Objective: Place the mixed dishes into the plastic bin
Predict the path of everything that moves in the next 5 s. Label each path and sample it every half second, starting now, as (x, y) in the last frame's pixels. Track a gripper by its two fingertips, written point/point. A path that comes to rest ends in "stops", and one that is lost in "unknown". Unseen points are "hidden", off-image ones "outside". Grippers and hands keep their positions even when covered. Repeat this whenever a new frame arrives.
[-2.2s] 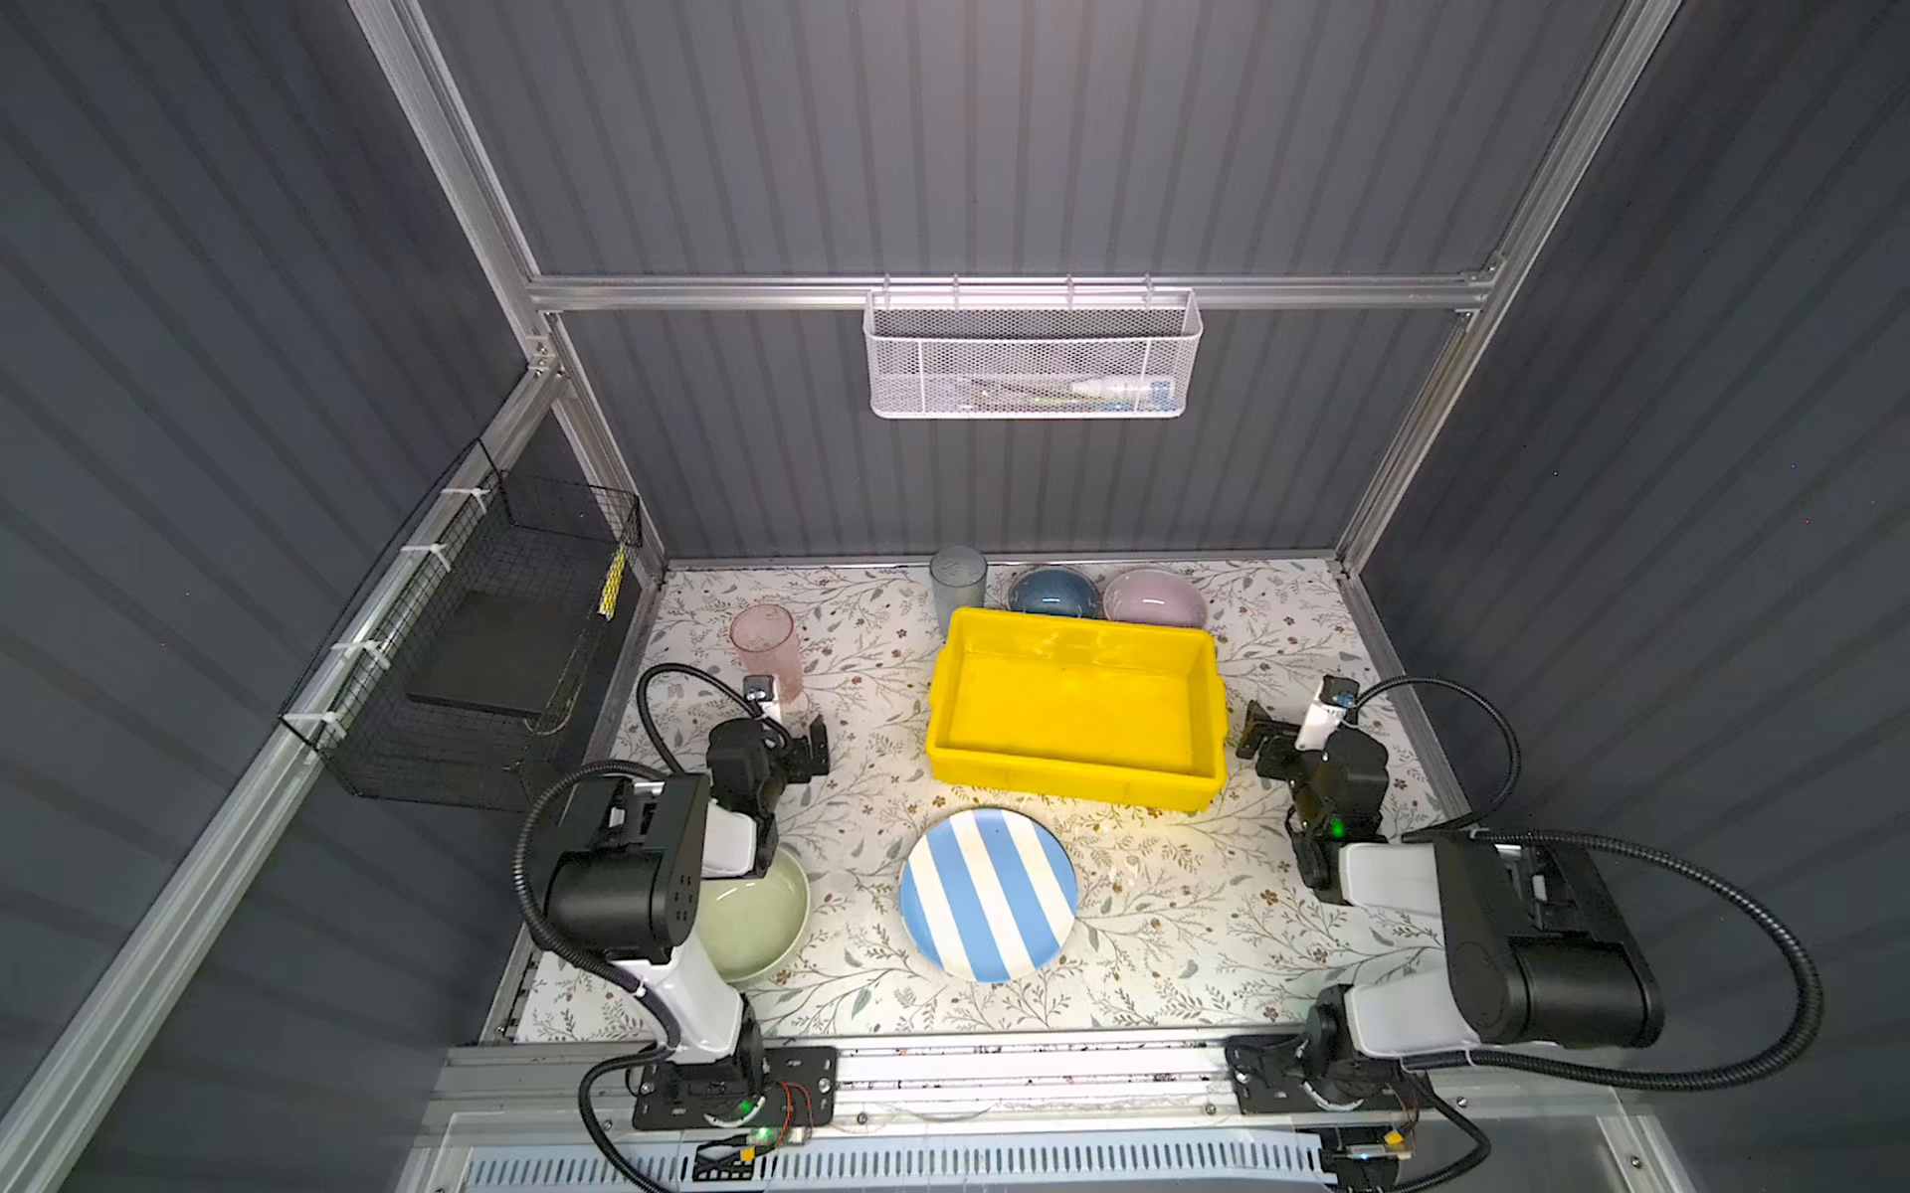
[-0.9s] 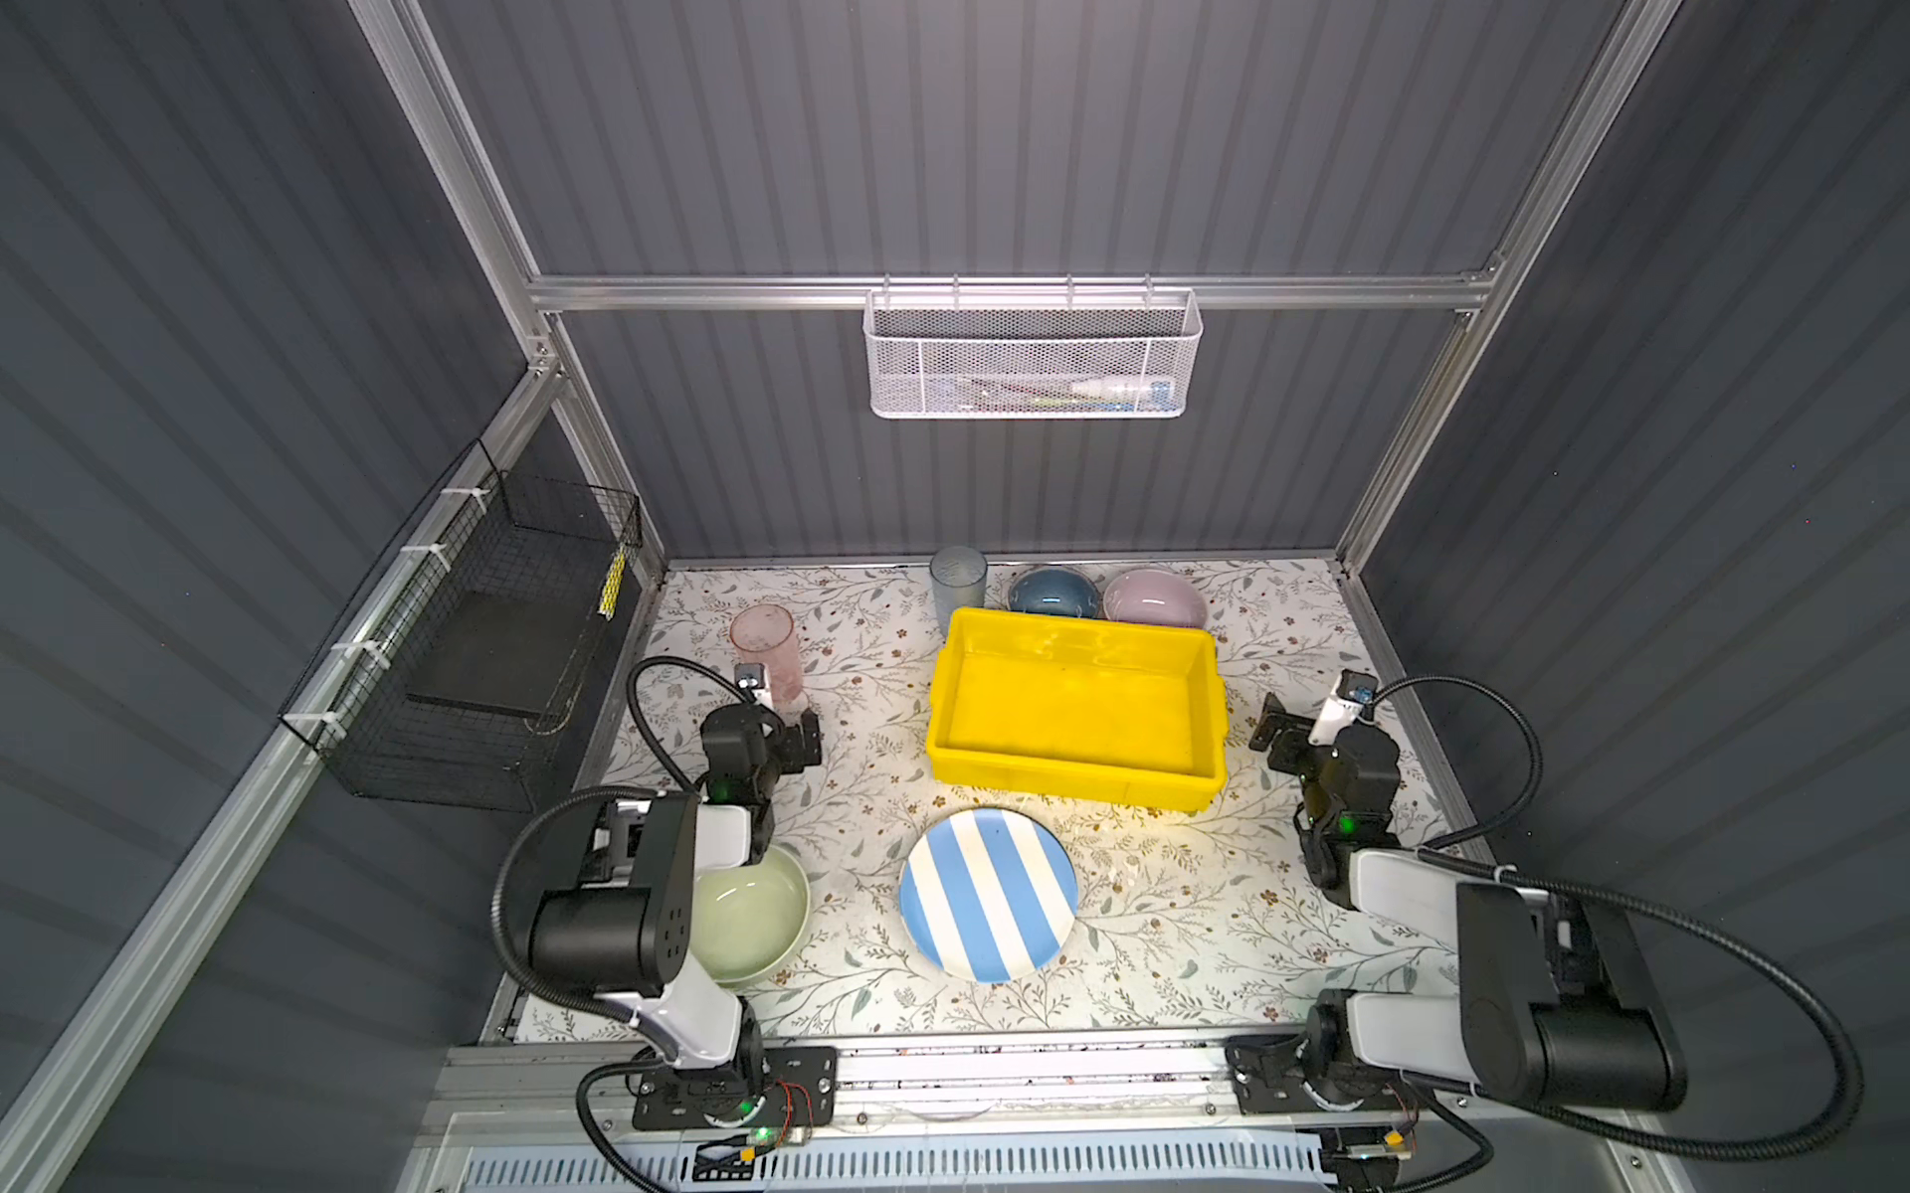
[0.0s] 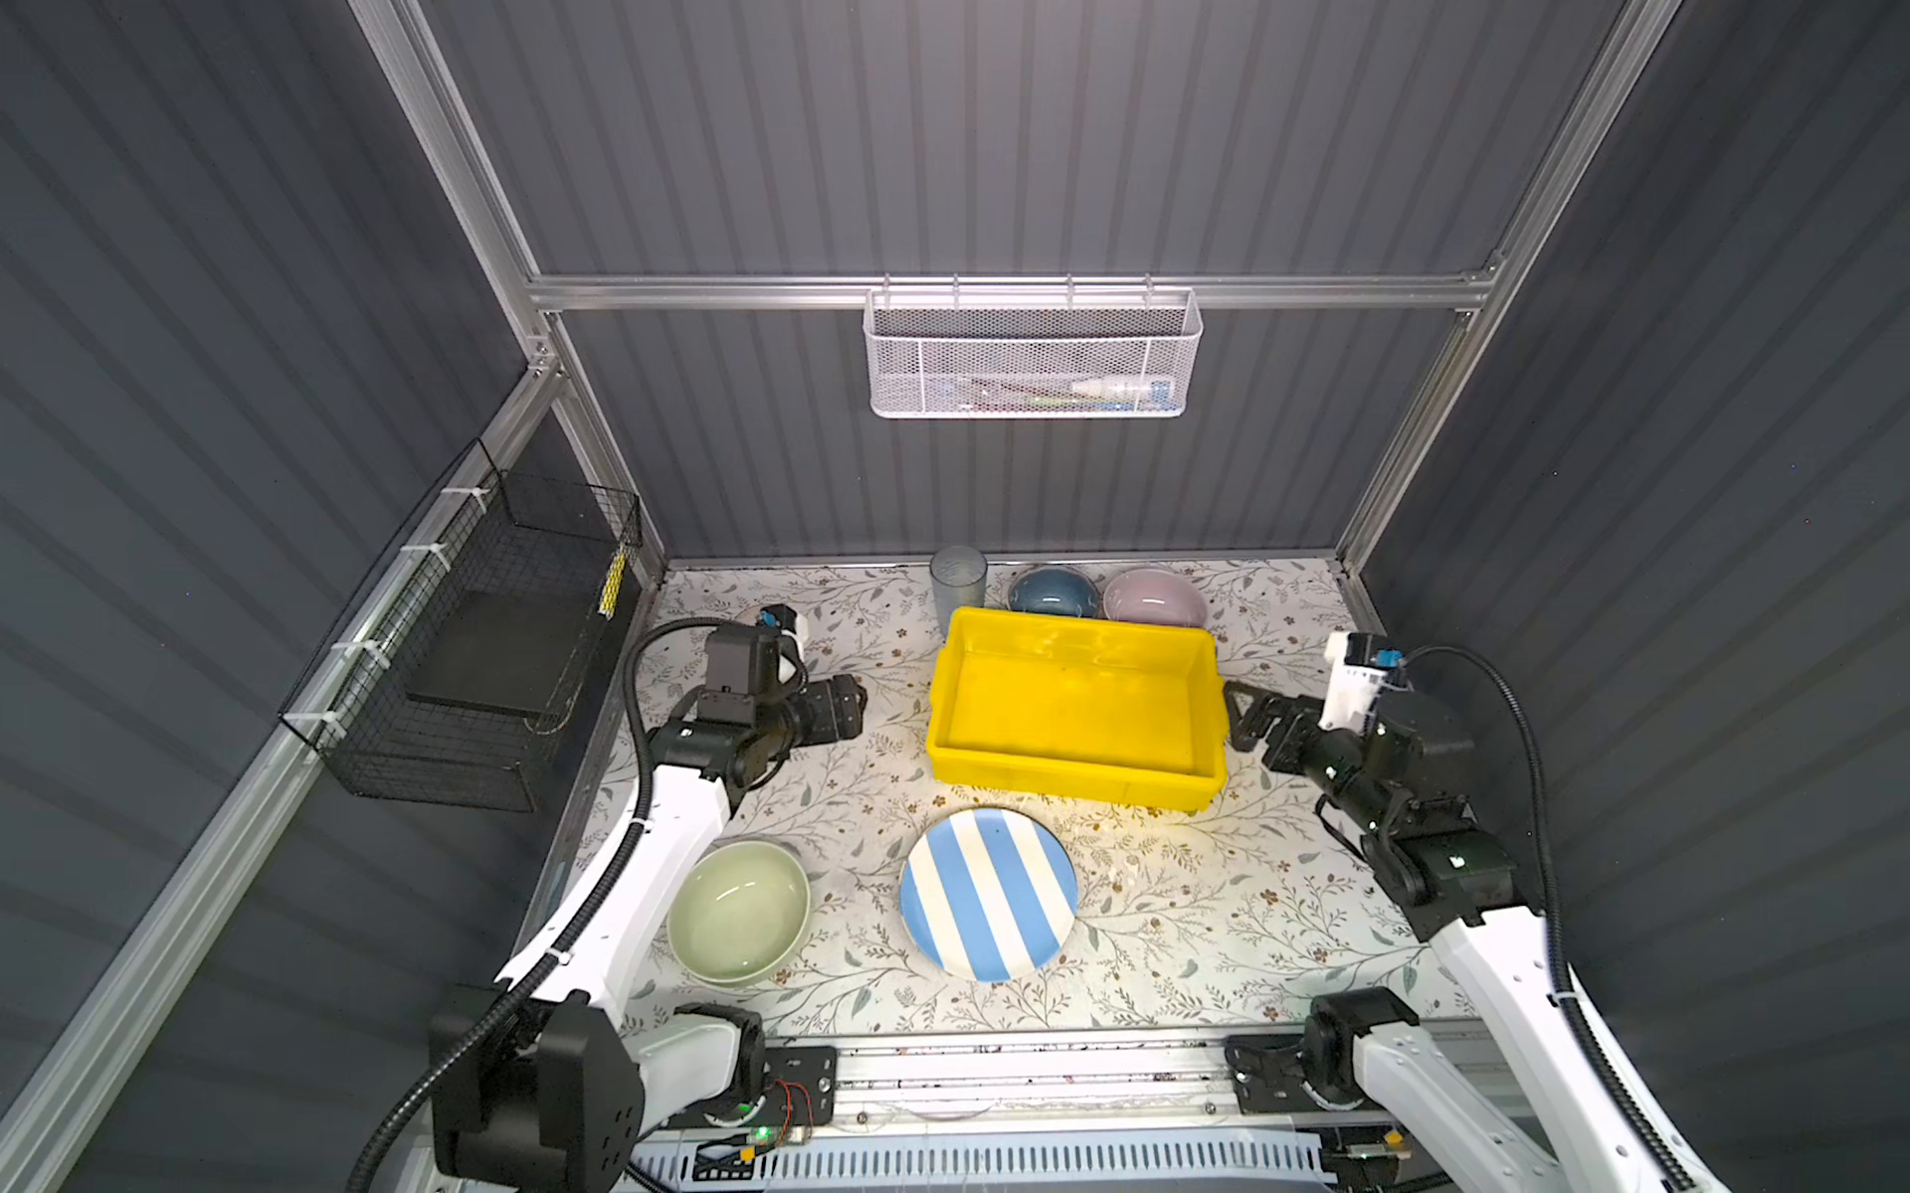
blue and white striped plate: (988, 892) (988, 892) (988, 892) (988, 892) (988, 891) (990, 889) (991, 885) (994, 880) (1012, 877) (1062, 798) (1101, 703)
robot's left gripper: (804, 700)/(862, 693) (846, 791)/(891, 784) (875, 852)/(904, 847) (898, 863)/(912, 861) (909, 862)/(916, 861) (913, 860)/(918, 859) (913, 860)/(918, 859) (910, 862)/(919, 861) (890, 827)/(927, 824) (897, 740)/(929, 738) (912, 711)/(938, 710)
robot's right gripper: (1230, 690)/(1295, 699) (1140, 796)/(1183, 796) (1110, 853)/(1141, 857) (1081, 869)/(1102, 872) (1065, 878)/(1079, 881) (1063, 876)/(1074, 878) (1057, 870)/(1065, 872) (1052, 856)/(1053, 856) (1072, 856)/(1073, 856) (1122, 789)/(1123, 789) (1170, 687)/(1171, 688)

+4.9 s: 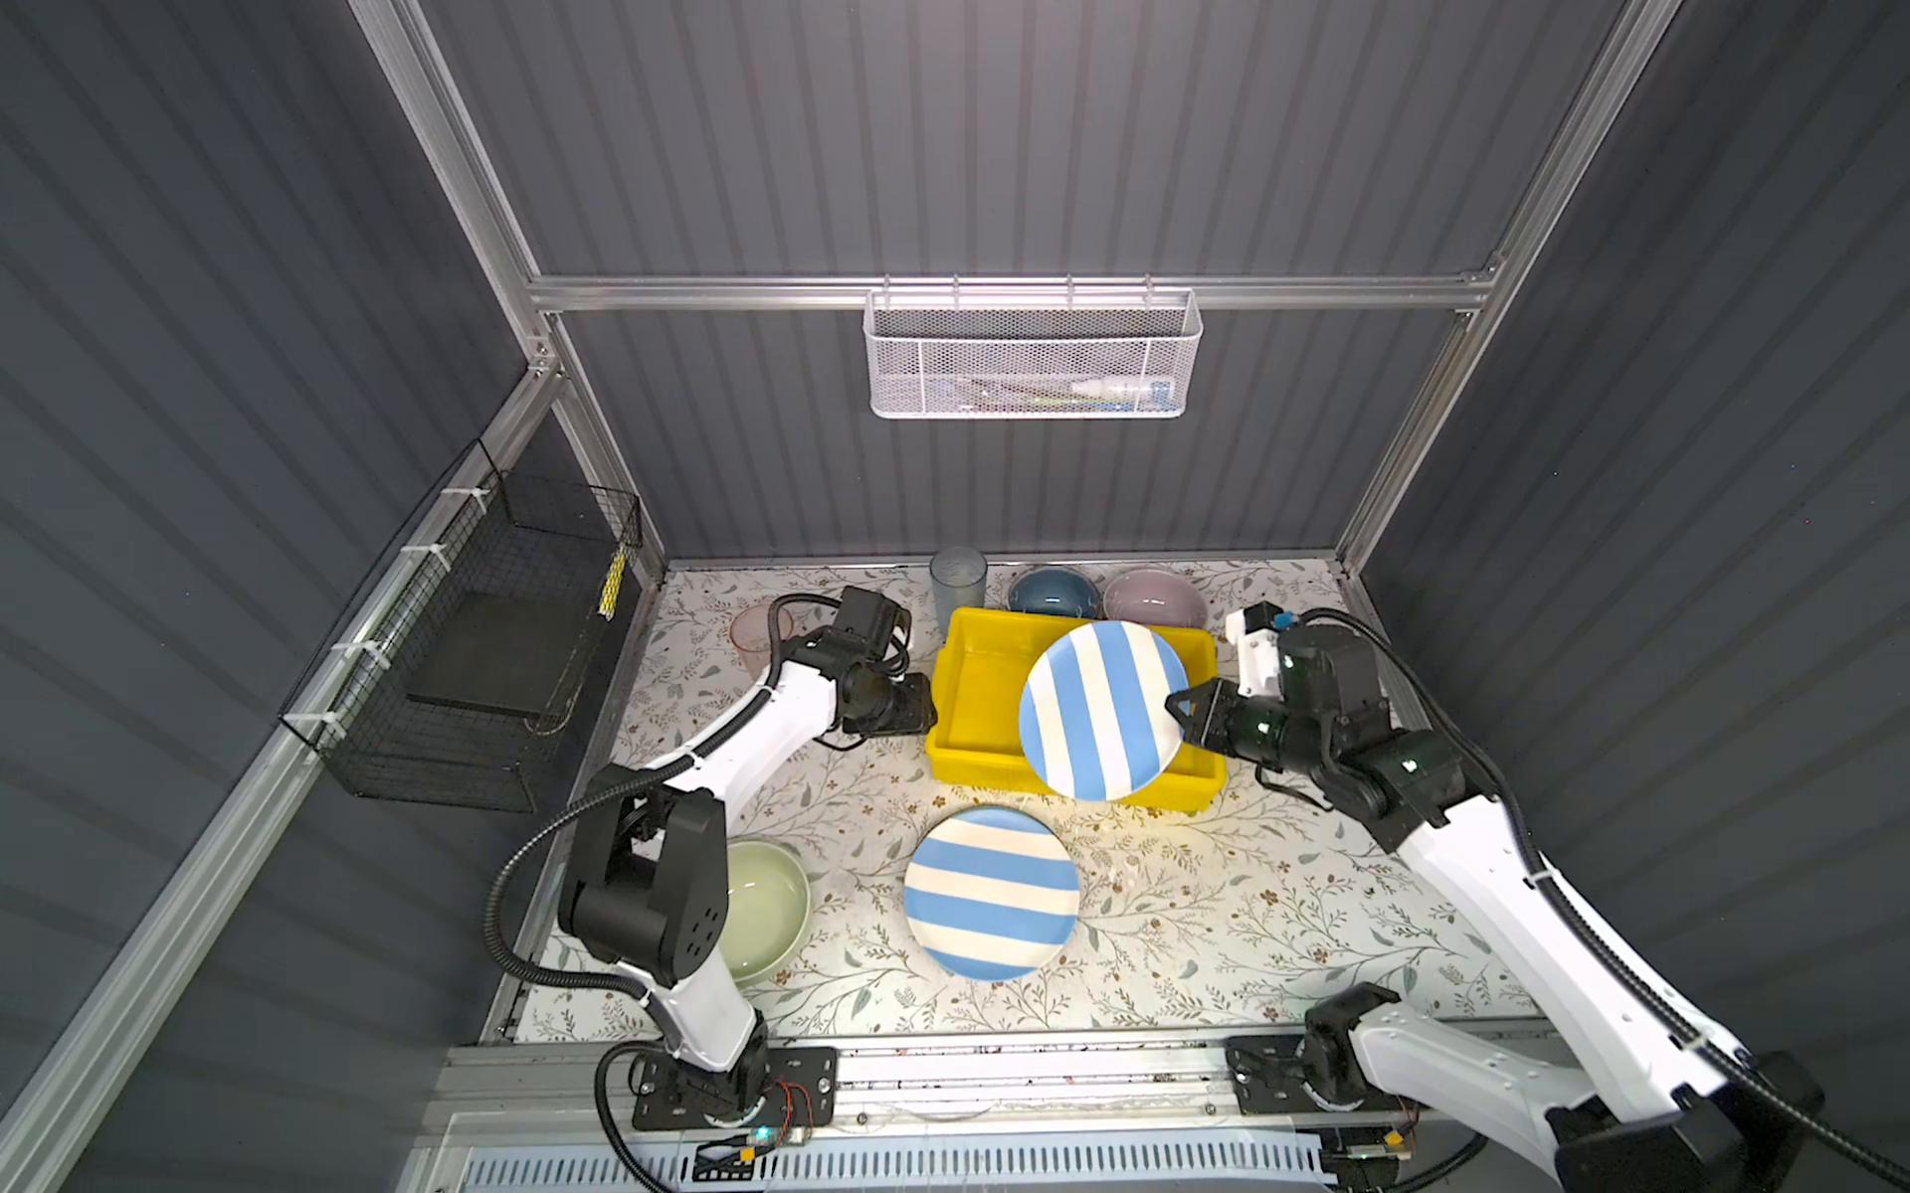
blue and white striped plate: (1104, 710) (1089, 674) (1052, 684) (1023, 697) (1021, 702) stops
robot's left gripper: (907, 714)/(935, 713) (929, 721)/(946, 720) (935, 717)/(949, 717) (937, 717)/(950, 716) (938, 718)/(950, 717) (940, 719)/(952, 718) (939, 719)/(952, 717) (938, 718)/(951, 716) (918, 700)/(942, 699) (888, 729)/(922, 730) (872, 808)/(904, 807)
robot's right gripper: (1169, 701)/(1170, 701) (1147, 659)/(1148, 660) (1102, 667)/(1102, 668) (1074, 682)/(1075, 682) (1064, 686)/(1075, 693) (1059, 684)/(1084, 694) (1059, 700)/(1091, 708) (1066, 702)/(1104, 710) (1076, 670)/(1117, 677) (1085, 712)/(1128, 715) (1086, 811)/(1126, 812)

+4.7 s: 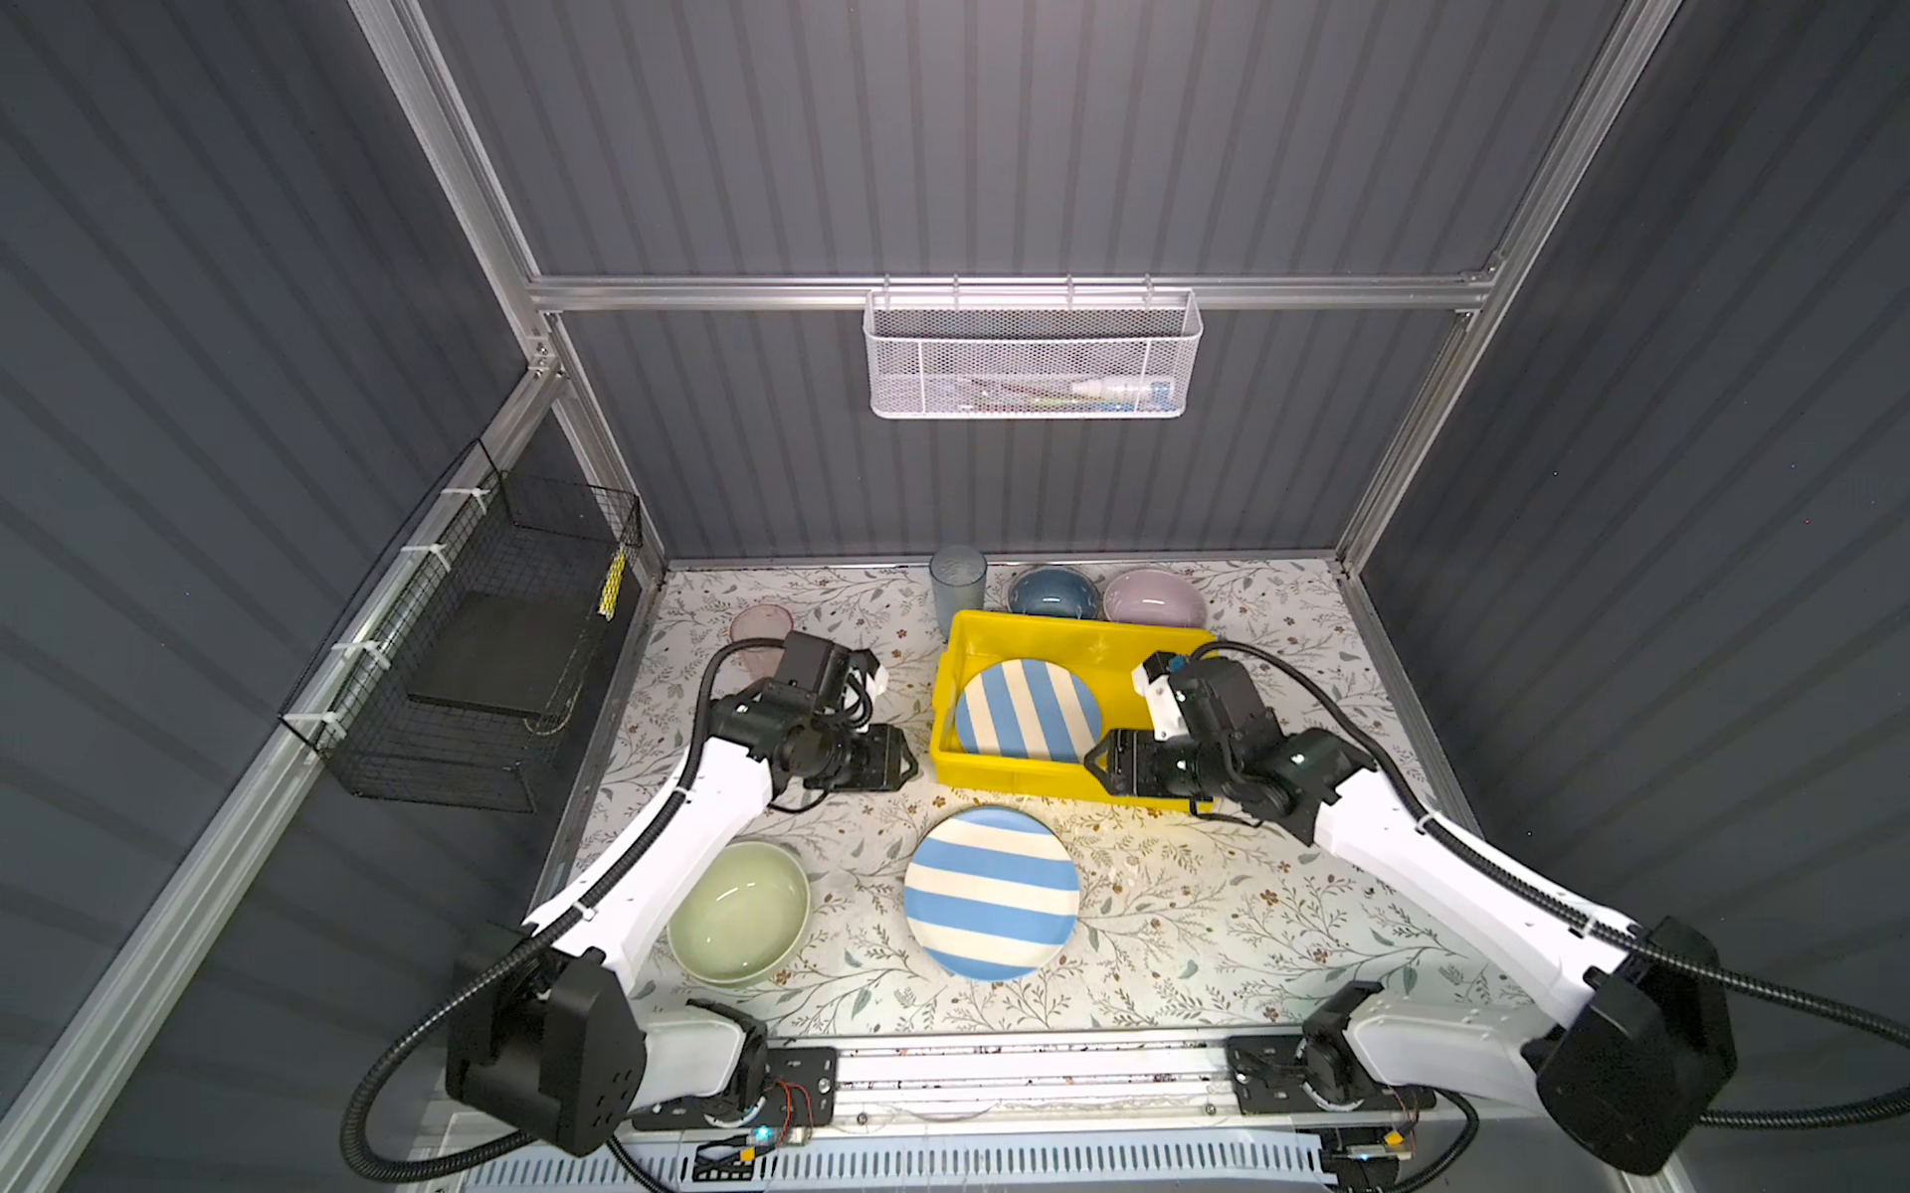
robot's left gripper: (881, 765)/(915, 765) (878, 830)/(904, 827) (886, 858)/(909, 855) (896, 866)/(913, 863) (903, 865)/(913, 863) stops
robot's right gripper: (1085, 759)/(1126, 761) (1074, 825)/(1113, 825) (1045, 848)/(1080, 849) (1048, 872)/(1078, 874) (1041, 870)/(1069, 872) (1042, 871)/(1068, 873) (1049, 866)/(1069, 869) (1054, 858)/(1071, 862) (1049, 853)/(1062, 857) (1052, 856)/(1071, 859) (1068, 859)/(1086, 862)

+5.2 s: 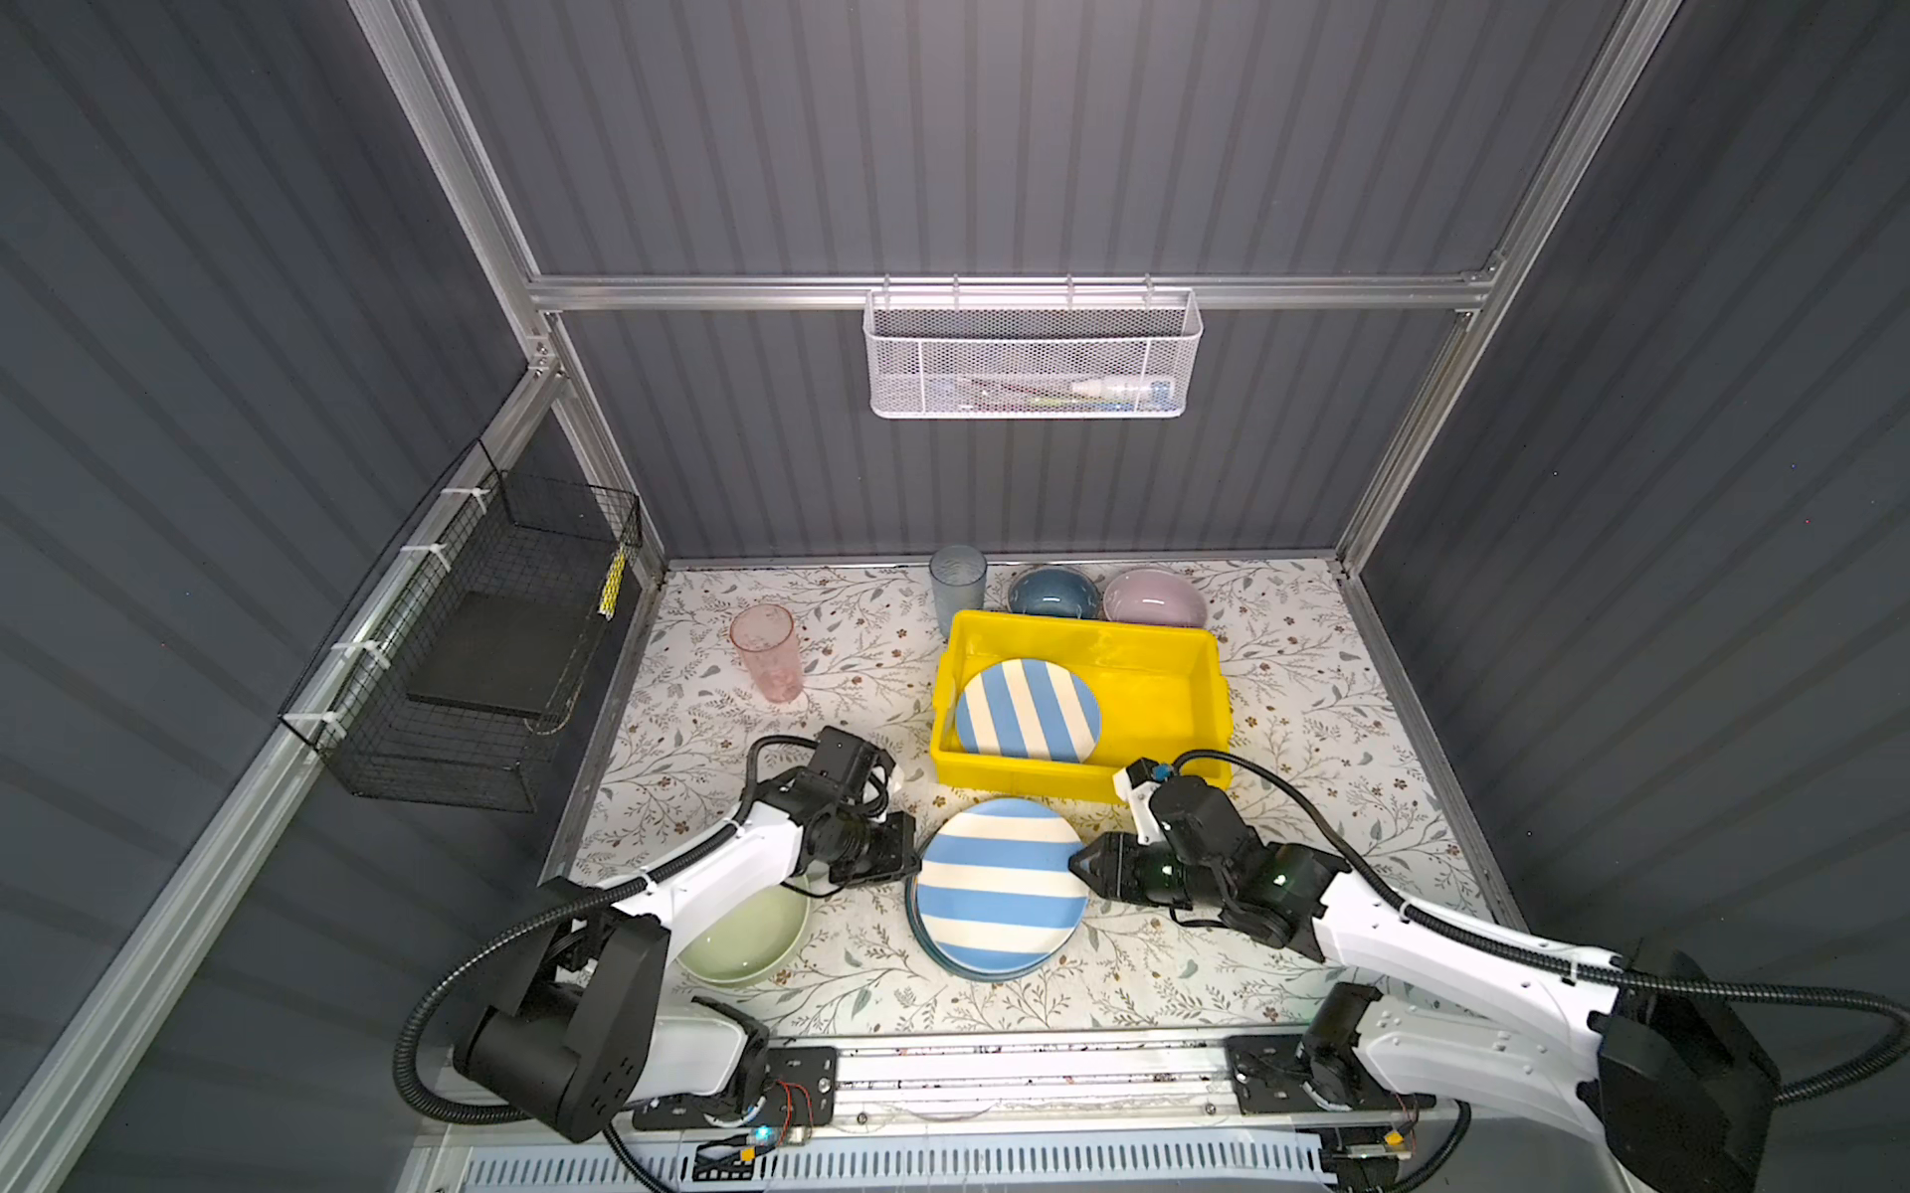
blue and white striped plate: (1003, 886) (1000, 883) (1000, 883) (1015, 868) (1030, 853) (1091, 768) (1128, 708) (1095, 690) (1063, 696) (1041, 702) (1032, 704)
robot's left gripper: (917, 858)/(918, 858) (916, 859)/(917, 859) (915, 859)/(917, 858) (912, 859)/(913, 859) (898, 829)/(911, 828) (905, 750)/(930, 747) (924, 722)/(946, 721) stops
robot's right gripper: (1067, 860)/(1084, 863) (1059, 854)/(1074, 857) (1051, 864)/(1061, 867) (1055, 854)/(1056, 854) (1078, 846)/(1079, 846) (1154, 761)/(1155, 761) (1187, 696)/(1188, 696) (1148, 678)/(1149, 678) (1117, 678)/(1118, 679) (1093, 695)/(1094, 696) (1080, 692)/(1091, 699)

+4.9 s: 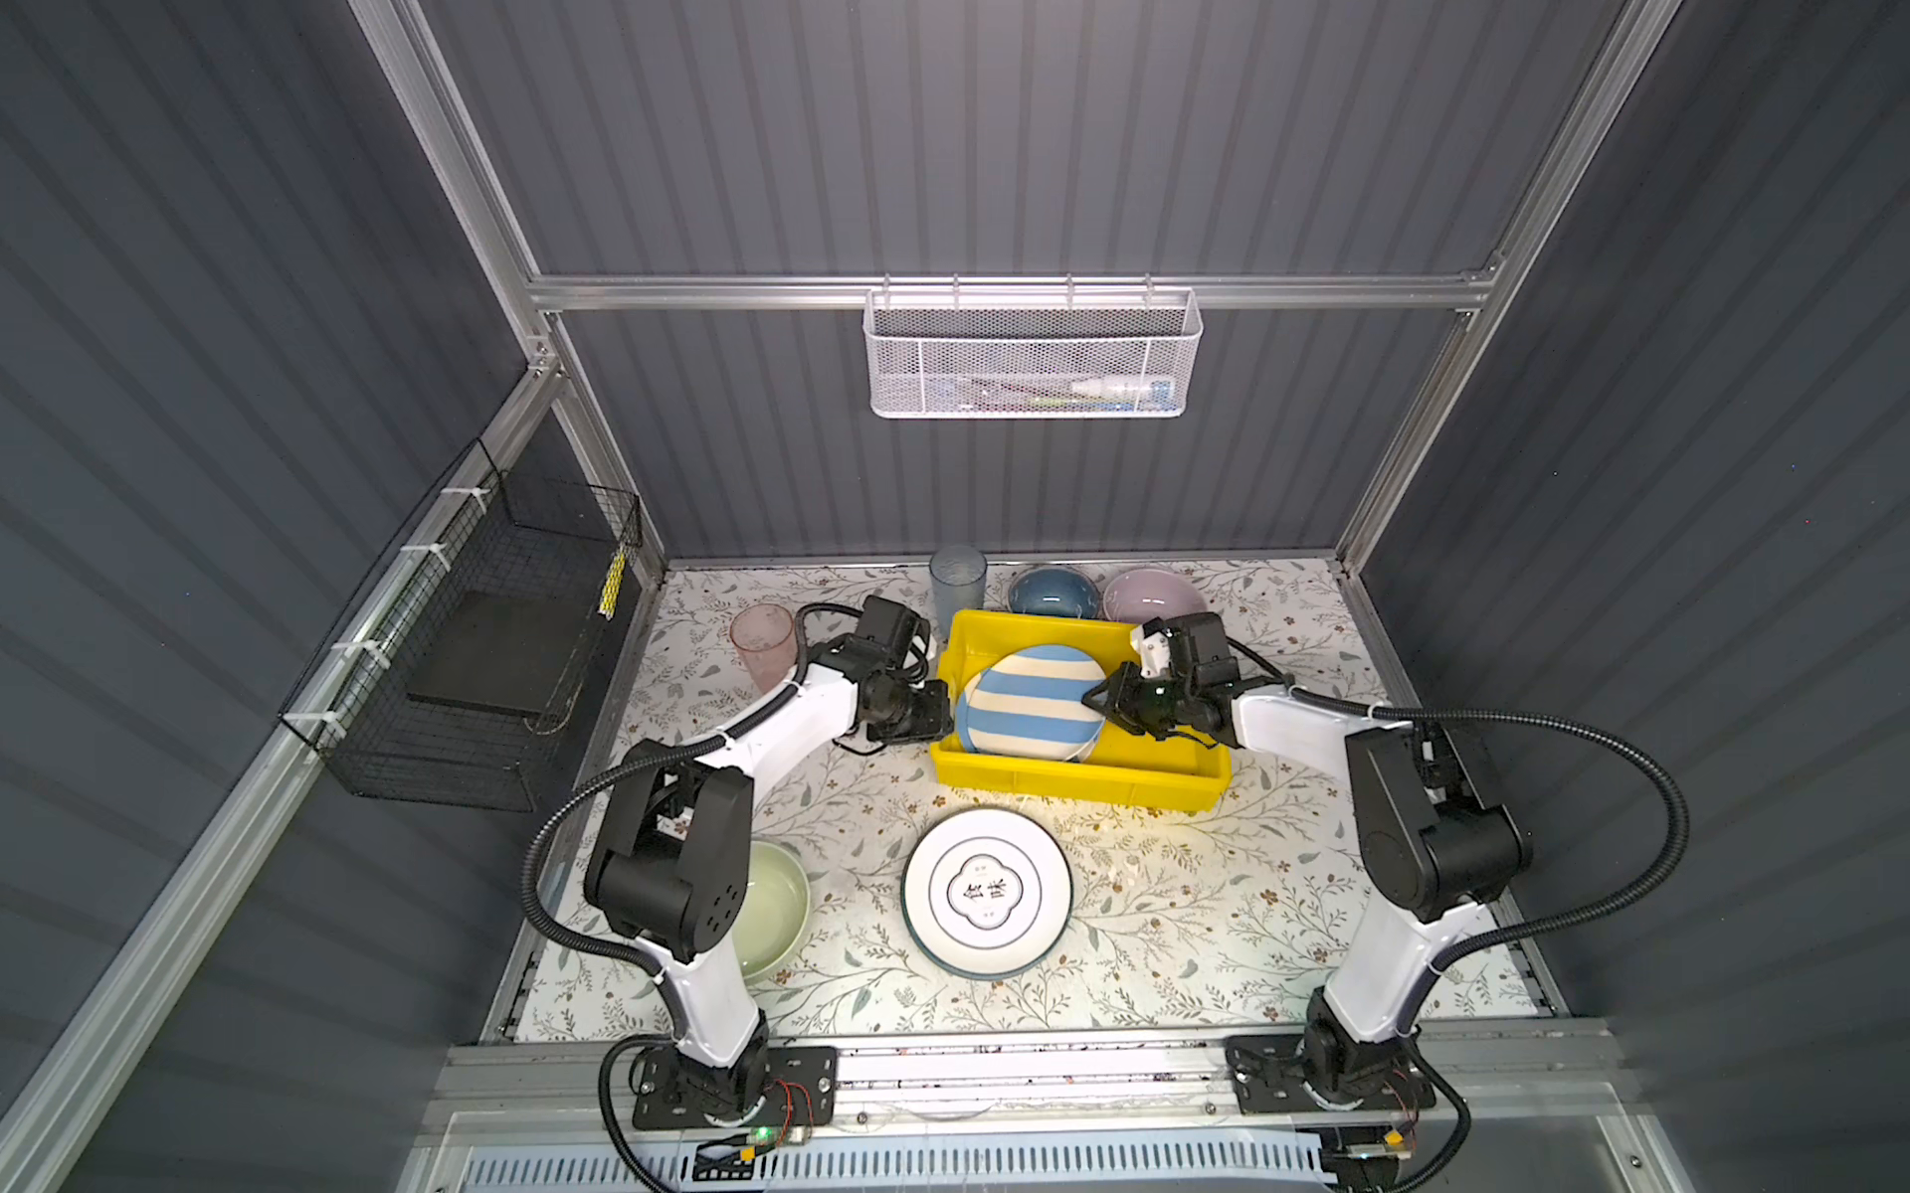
robot's left gripper: (938, 723)/(951, 722) (939, 722)/(952, 721) (939, 722)/(953, 721) (939, 723)/(954, 721) (917, 706)/(952, 705) (868, 737)/(917, 740) (861, 813)/(907, 814) (881, 852)/(910, 849) (899, 862)/(910, 860) stops
robot's right gripper: (1084, 695)/(1092, 700) (1072, 698)/(1092, 704) (1066, 709)/(1096, 716) (1062, 711)/(1097, 717) (1065, 693)/(1108, 697) (1088, 719)/(1134, 721) (1099, 800)/(1138, 800) (1088, 852)/(1121, 856) (1063, 861)/(1091, 867) (1054, 864)/(1080, 870) (1052, 865)/(1073, 870)

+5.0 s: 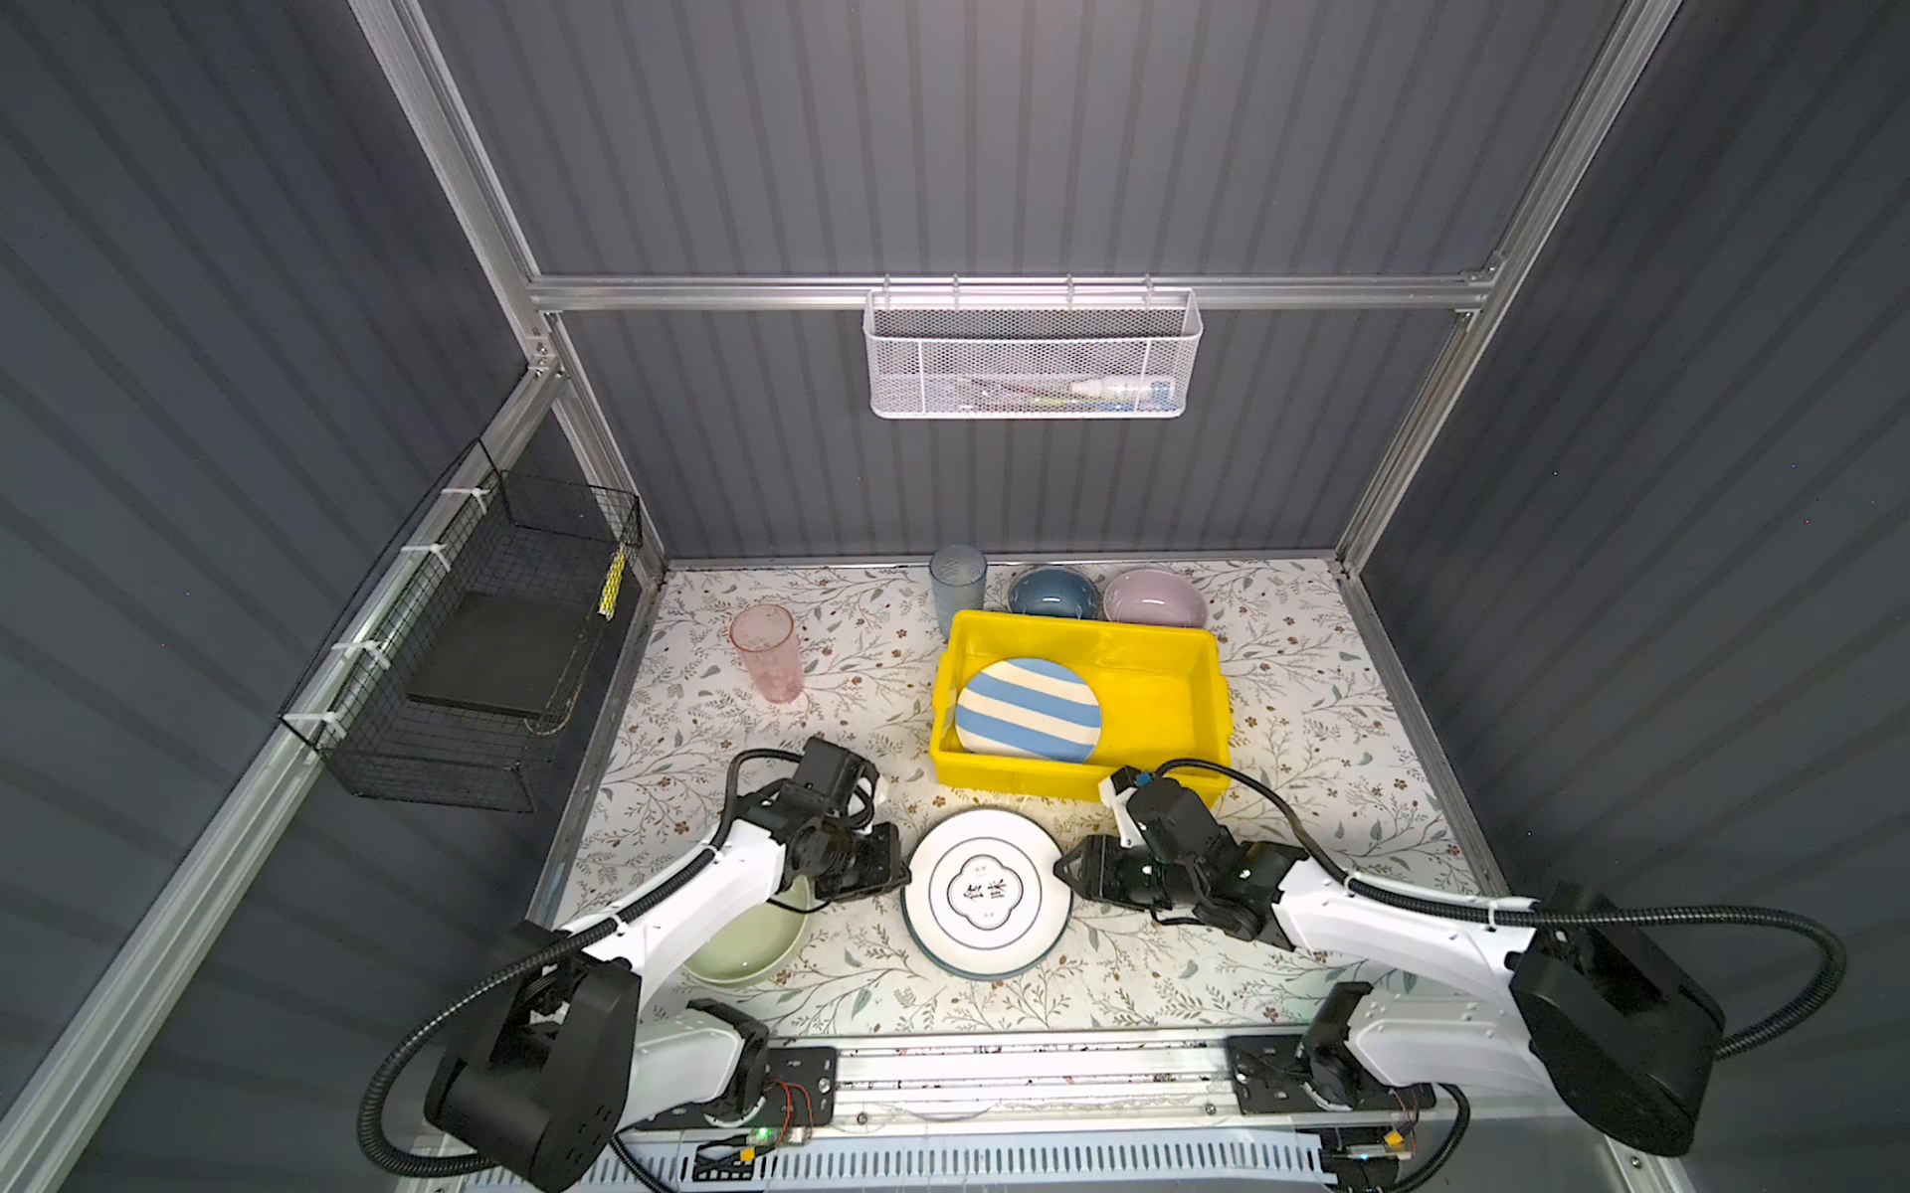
white plate with dark rim and black motif: (988, 892) (988, 889) (985, 886) (987, 884) (988, 883) (993, 888) (1004, 862) (1039, 795) (1095, 710) (1074, 689) (1058, 694)
robot's left gripper: (904, 872)/(911, 871) (906, 870)/(912, 869) (905, 873)/(912, 872) (906, 872)/(912, 871) (907, 871)/(913, 869) (892, 861)/(910, 857) (883, 805)/(913, 801) (890, 761)/(928, 756) (910, 735)/(944, 732) (926, 737)/(954, 734) (933, 738)/(955, 736)
robot's right gripper: (1052, 865)/(1073, 870) (1049, 865)/(1067, 870) (1047, 861)/(1063, 865) (1040, 860)/(1054, 863) (1043, 865)/(1048, 866) (1053, 867)/(1054, 868) (1066, 842)/(1068, 842) (1107, 776)/(1108, 777) (1160, 703)/(1162, 703) (1136, 677)/(1138, 678) (1112, 681)/(1113, 682)

